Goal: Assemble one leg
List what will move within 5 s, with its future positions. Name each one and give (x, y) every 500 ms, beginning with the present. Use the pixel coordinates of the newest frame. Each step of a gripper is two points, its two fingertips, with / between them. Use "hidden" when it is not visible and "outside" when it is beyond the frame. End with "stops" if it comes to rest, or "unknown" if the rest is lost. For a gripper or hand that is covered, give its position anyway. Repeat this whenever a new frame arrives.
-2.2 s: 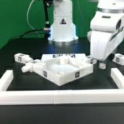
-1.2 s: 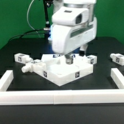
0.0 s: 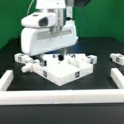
white square tabletop: (63, 69) (62, 70) (62, 70) (69, 72) (81, 76) (91, 80) (92, 81) stops
gripper: (45, 66)/(59, 61) (36, 80)/(51, 73) (41, 78)/(47, 75) (43, 78)/(45, 78) (49, 81)/(51, 81) (66, 85)/(67, 85) (61, 85)/(72, 84) (63, 64)/(83, 63) (74, 61)/(94, 60) (93, 53)/(110, 50) (107, 49)/outside

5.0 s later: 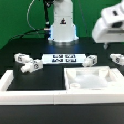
white table leg with tags: (119, 59) (119, 59) (119, 59) (119, 59) (119, 59) (119, 58) (118, 50) (119, 37) (120, 35) (121, 34) (121, 36)
gripper: (107, 49)/outside (109, 49)/outside (117, 51)/outside (118, 55)/outside (113, 58)/outside (117, 59)/(123, 59) (115, 44)/(122, 45) (117, 37)/outside (120, 16)/outside (122, 26)/outside (116, 36)/outside

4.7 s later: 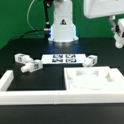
white table leg with tags: (121, 33) (121, 38) (110, 52) (112, 58) (117, 66) (117, 69) (116, 72) (114, 72) stops
gripper: (117, 33)/outside (116, 36)/outside (104, 50)/(114, 49) (106, 58)/(115, 57) (112, 65)/(121, 64) (111, 66)/(120, 65) (110, 70)/(119, 69) (110, 71)/(119, 70) (106, 66)/outside (103, 70)/outside (109, 70)/(121, 69)

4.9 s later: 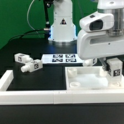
gripper: (109, 70)/(121, 69) (110, 69)/(121, 70) (111, 69)/(117, 71) (102, 68)/(123, 70) (102, 69)/outside (109, 69)/(120, 69) (111, 68)/(120, 69) (117, 68)/(121, 71) (110, 67)/outside (105, 69)/outside (108, 69)/outside

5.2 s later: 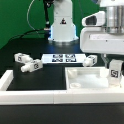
gripper: (111, 69)/(122, 70) (116, 68)/(122, 71) (116, 68)/(122, 71) (112, 67)/outside (112, 67)/outside (107, 67)/outside (105, 69)/outside (109, 68)/outside (116, 67)/(123, 70) (118, 69)/(122, 72) (107, 68)/outside

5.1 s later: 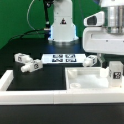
white table leg with tags: (116, 75) (116, 75) (116, 75) (116, 75) (114, 75) (114, 76) (114, 76) (113, 76) (112, 76) (114, 76) (115, 76)
gripper: (107, 68)/outside (106, 71)/outside (112, 70)/(123, 71) (113, 70)/(122, 72) (113, 70)/(117, 72) (103, 68)/(123, 72) (98, 69)/(122, 71) (103, 70)/(121, 70) (107, 69)/(117, 71) (113, 69)/(117, 72) (114, 69)/(115, 73)

